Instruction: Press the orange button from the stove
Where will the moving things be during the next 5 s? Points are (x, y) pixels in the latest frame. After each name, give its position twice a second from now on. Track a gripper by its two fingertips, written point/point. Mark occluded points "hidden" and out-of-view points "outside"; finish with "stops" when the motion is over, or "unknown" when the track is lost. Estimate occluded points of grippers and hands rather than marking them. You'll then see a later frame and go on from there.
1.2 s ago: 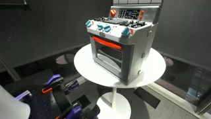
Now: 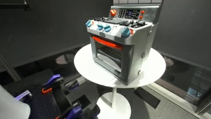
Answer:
black robot gripper: outside outside outside outside (136, 3)/(158, 3) (137, 5)/(156, 7) (137, 8)/(154, 11) (138, 10)/(154, 13) (139, 12)/(154, 15) (141, 13)/(156, 16) (141, 13)/(156, 16)

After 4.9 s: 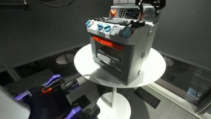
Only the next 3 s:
black robot gripper: (141, 14)/(157, 16) (139, 13)/(155, 16) (138, 12)/(154, 15) (136, 11)/(153, 14) (131, 8)/(152, 10) outside outside

